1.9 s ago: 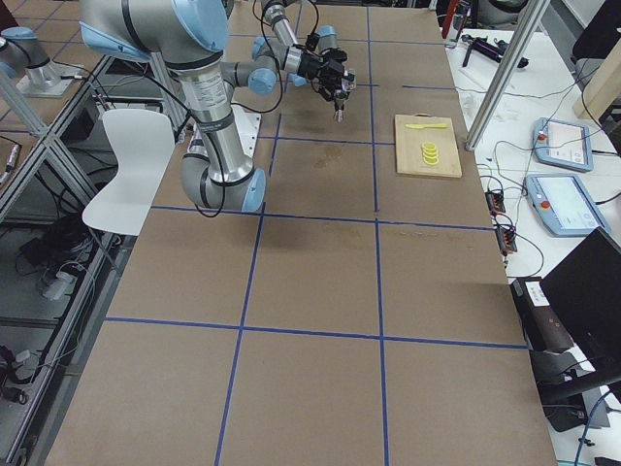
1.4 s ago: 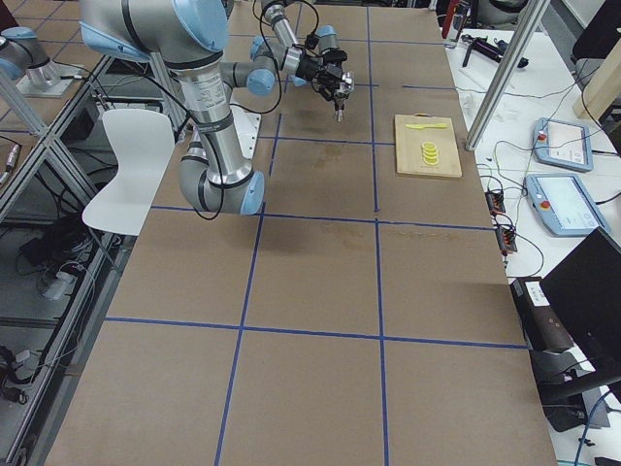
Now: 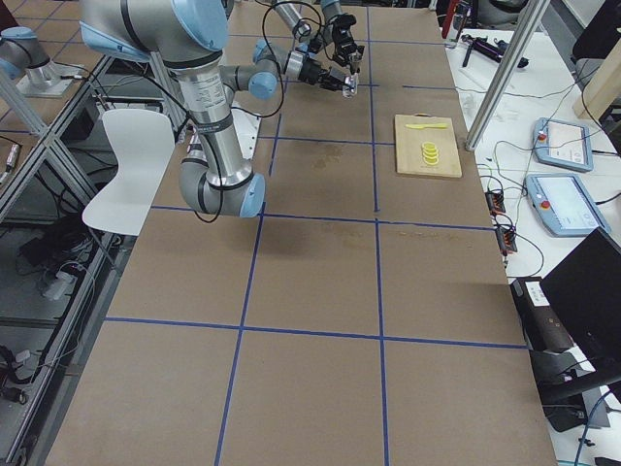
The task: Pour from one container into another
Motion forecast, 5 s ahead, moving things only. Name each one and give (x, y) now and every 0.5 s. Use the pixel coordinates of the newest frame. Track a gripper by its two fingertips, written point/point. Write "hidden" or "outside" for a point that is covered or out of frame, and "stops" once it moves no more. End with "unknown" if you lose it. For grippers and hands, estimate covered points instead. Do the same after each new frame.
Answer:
metal jigger: (355, 67) (346, 51) (345, 36) (345, 21) (345, 14) (342, 19) (338, 25) (332, 31) (326, 38) (323, 47) (323, 51)
robot's left gripper: (354, 77)/(349, 78) (345, 58)/(341, 59) (337, 38)/(334, 39) (342, 23)/(339, 25) (344, 18)/(342, 19) (341, 26)/(339, 27) (336, 32)/(334, 33) (330, 40)/(329, 41) (324, 44)/(323, 46) (322, 53)/(321, 55) (322, 55)/(320, 57)

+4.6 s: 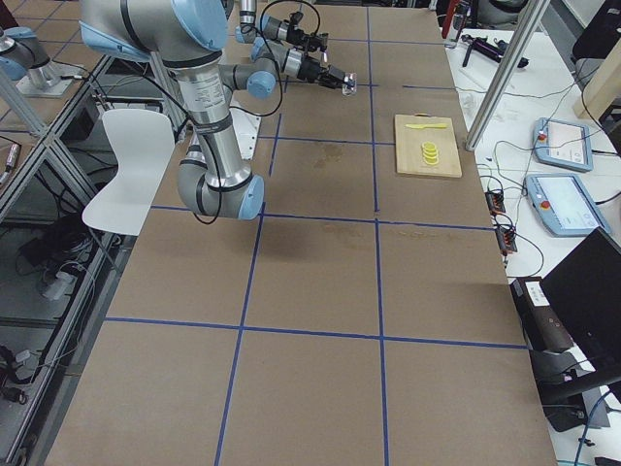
metal jigger: (323, 49) (323, 51) (322, 53) (322, 55) (322, 57) (321, 59) (321, 61) (321, 62) stops
robot's left gripper: (322, 53)/(321, 55) (322, 55)/(320, 58) (321, 59)/(320, 61) (321, 60)/(320, 62) (321, 60)/(320, 62) (320, 63)/(318, 65) (319, 65)/(317, 67) stops

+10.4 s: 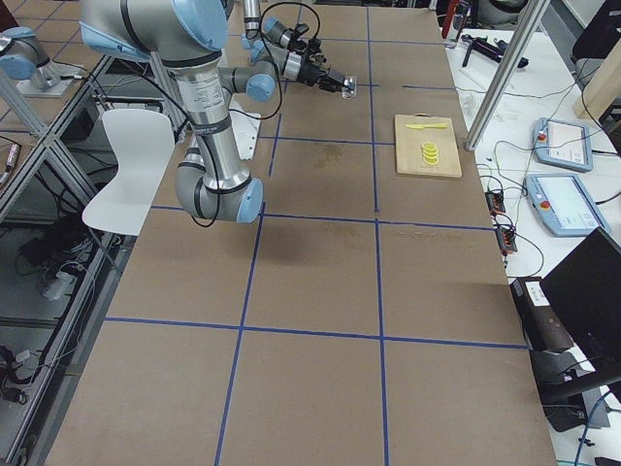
robot's left gripper: (321, 67)/(312, 74) (323, 62)/(314, 68) (324, 52)/(314, 59) (329, 40)/(318, 48) (345, 30)/(332, 42) (360, 24)/(348, 36) (373, 7)/(363, 20) outside outside (355, 2)/(350, 11) (345, 5)/(343, 11)

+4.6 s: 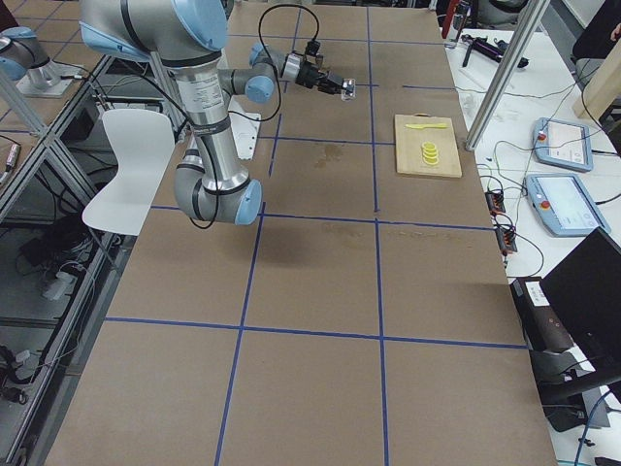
clear glass cup: (348, 89) (348, 89) (347, 101) (345, 114) (342, 135) (339, 165) (337, 196) (334, 212) (333, 217) stops
robot's right gripper: (349, 95)/(353, 91) (349, 95)/(353, 91) (349, 96)/(352, 94) (346, 112)/(350, 113) (344, 134)/(346, 138) (341, 166)/(343, 173) (339, 194)/(341, 203) (337, 209)/(339, 219) (336, 215)/(337, 225) stops

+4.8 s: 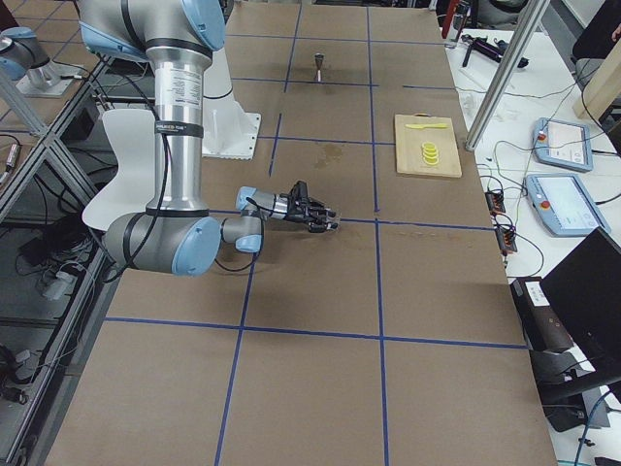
robot's right gripper: (335, 216)/(337, 226) (334, 214)/(336, 228) (332, 209)/(335, 228) (331, 201)/(335, 220) (340, 200)/(344, 220) (374, 222)/(381, 245) (379, 261)/(391, 287) (352, 292)/(357, 326) (331, 311)/(329, 347) (326, 316)/(324, 352) (315, 324)/(312, 358)

